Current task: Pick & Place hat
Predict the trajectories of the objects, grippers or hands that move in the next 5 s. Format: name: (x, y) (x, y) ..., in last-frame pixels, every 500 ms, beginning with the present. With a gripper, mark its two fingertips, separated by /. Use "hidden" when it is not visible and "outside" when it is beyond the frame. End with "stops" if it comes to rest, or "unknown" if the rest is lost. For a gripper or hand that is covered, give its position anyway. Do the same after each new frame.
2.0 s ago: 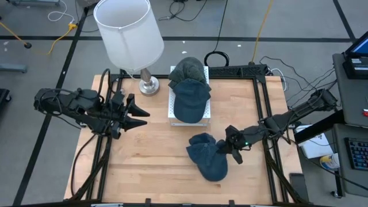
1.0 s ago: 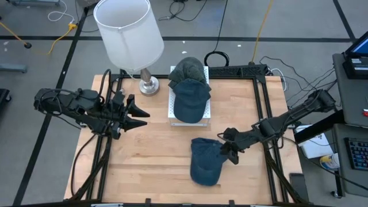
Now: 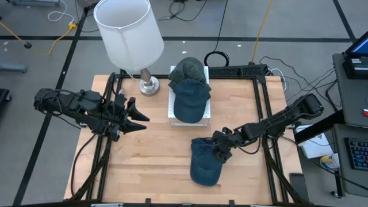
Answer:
blue baseball cap: (208, 161) (206, 160) (204, 159) (202, 157) (196, 156) (183, 160) (182, 157) (182, 157) (182, 157) (181, 156) (177, 153)
robot's left gripper: (150, 121)/(147, 128) (150, 121)/(146, 129) (150, 121)/(146, 128) (151, 121)/(148, 128) (162, 130)/(160, 138) (162, 140)/(160, 150) (162, 145)/(159, 154) (164, 143)/(162, 152) (171, 154)/(168, 163) (170, 159)/(169, 163) (165, 159)/(165, 159)
robot's right gripper: (213, 151)/(214, 146) (212, 148)/(212, 148) (216, 161)/(216, 160) (209, 149)/(209, 148) (198, 155)/(198, 154) (191, 161)/(191, 160) (194, 152)/(193, 150) (192, 147)/(191, 146) (191, 145)/(190, 143) (192, 144)/(191, 143) (198, 151)/(192, 142)

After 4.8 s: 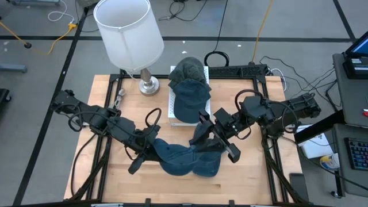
blue baseball cap: (179, 155) (175, 152) (175, 142) (174, 138) (174, 138) (176, 133) (181, 122) (187, 111) (190, 102) stops
robot's left gripper: (168, 161)/(168, 161) (160, 159)/(160, 160) (163, 148)/(163, 148) (162, 145)/(161, 146) (160, 145)/(160, 146) (160, 146)/(160, 146) (151, 138)/(153, 144) (148, 140)/(149, 148) (149, 138)/(150, 147) (150, 136)/(151, 144) (151, 135)/(153, 143)
robot's right gripper: (194, 150)/(191, 144) (207, 137)/(200, 127) (202, 126)/(198, 120) (192, 135)/(187, 126) (190, 144)/(186, 136) (187, 142)/(186, 140) (192, 133)/(191, 131) (194, 111)/(193, 110) (188, 99)/(188, 97) (192, 86)/(191, 85) (188, 86)/(187, 84)

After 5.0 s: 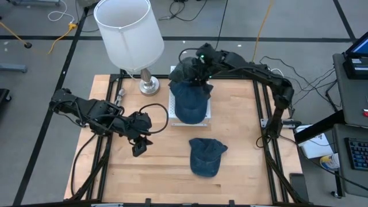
robot's left gripper: (151, 135)/(153, 143) (151, 135)/(153, 143) (151, 135)/(153, 143) (151, 135)/(153, 143) (151, 135)/(153, 143) (155, 131)/(157, 141) (157, 147)/(159, 157) (167, 172)/(167, 183) (182, 175)/(182, 184) (192, 172)/(192, 180) (196, 168)/(194, 175)
robot's right gripper: (188, 86)/(187, 84) (187, 83)/(187, 80) (188, 87)/(187, 76) (188, 80)/(188, 68) (191, 81)/(195, 71) (189, 109)/(192, 98) (186, 124)/(191, 111) (189, 139)/(192, 126) (192, 141)/(194, 126) (199, 148)/(199, 133) (202, 152)/(201, 136)

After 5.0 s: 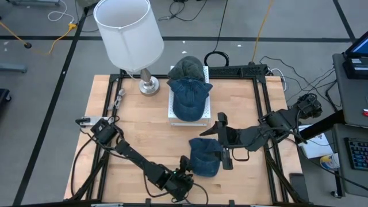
blue baseball cap: (206, 157) (206, 157) (208, 156) (209, 153) (210, 150) (211, 150) (211, 149) (213, 147) (214, 145) (217, 152) (214, 165)
robot's left gripper: (196, 168)/(194, 175) (196, 172)/(193, 179) (198, 169)/(195, 177) (198, 161)/(198, 169) (198, 161)/(198, 169) (199, 157)/(199, 165) (200, 159)/(200, 166) (201, 152)/(202, 159) (202, 149)/(204, 156) (203, 158)/(203, 158) (203, 170)/(203, 170)
robot's right gripper: (202, 152)/(201, 136) (203, 152)/(202, 136) (202, 152)/(201, 136) (200, 151)/(199, 135) (198, 151)/(197, 136) (198, 152)/(198, 136) (198, 152)/(197, 136) (198, 152)/(197, 136) (198, 152)/(197, 136) (198, 154)/(197, 138) (200, 159)/(201, 145)

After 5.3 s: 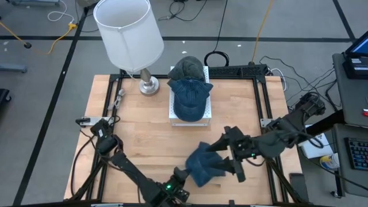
blue baseball cap: (205, 164) (193, 155) (178, 141) (164, 130) (164, 130) (165, 131) (168, 132) (177, 134) (228, 120) (217, 118) (207, 115)
robot's left gripper: (193, 170)/(193, 170) (176, 161)/(176, 161) (156, 145)/(156, 146) (136, 135)/(136, 136) (137, 136)/(137, 136) (141, 135)/(141, 136) (141, 135)/(141, 135) (147, 137)/(148, 141) (157, 144)/(158, 155) (170, 131)/(172, 140) (184, 137)/(184, 144)
robot's right gripper: (208, 165)/(206, 152) (207, 156)/(206, 146) (202, 144)/(203, 138) (202, 141)/(206, 140) (196, 129)/(199, 130) (189, 125)/(193, 127) (188, 128)/(189, 128) (199, 123)/(199, 123) (216, 127)/(215, 126) (213, 123)/(213, 123) (211, 114)/(211, 114)

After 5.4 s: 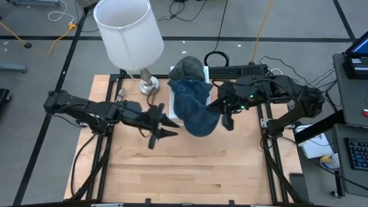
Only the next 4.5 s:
blue baseball cap: (198, 114) (188, 110) (185, 103) (185, 101) (183, 102) (184, 104) (187, 109) (191, 115) (191, 109) (190, 101)
robot's left gripper: (181, 128)/(179, 135) (163, 123)/(161, 129) (152, 123)/(149, 128) (151, 120)/(149, 125) (142, 120)/(139, 125) (144, 113)/(143, 118) stops
robot's right gripper: (207, 109)/(207, 109) (194, 100)/(194, 100) (189, 97)/(190, 96) (189, 96)/(189, 96) (188, 95)/(188, 95) (188, 96)/(188, 95) (191, 98)/(191, 97) (196, 106)/(197, 105) (198, 92)/(198, 91) (194, 83)/(194, 83)

